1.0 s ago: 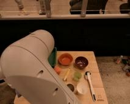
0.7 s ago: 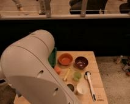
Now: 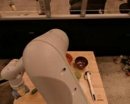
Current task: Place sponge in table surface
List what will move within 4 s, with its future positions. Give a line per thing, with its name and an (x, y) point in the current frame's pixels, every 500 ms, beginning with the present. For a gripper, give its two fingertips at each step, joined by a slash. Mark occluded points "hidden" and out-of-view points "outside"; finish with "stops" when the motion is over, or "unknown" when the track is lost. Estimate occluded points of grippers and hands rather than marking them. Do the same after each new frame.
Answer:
blue sponge: (21, 92) (16, 92) (15, 91) (17, 90) (21, 88) (24, 86) (26, 86) stops
robot's right gripper: (21, 93)/(22, 94) (17, 94)/(18, 94) (14, 93)/(15, 94) (16, 92)/(17, 92) (20, 90)/(21, 90) (24, 88)/(24, 88) (26, 88)/(26, 88) (25, 86)/(28, 89) (23, 84)/(31, 91)

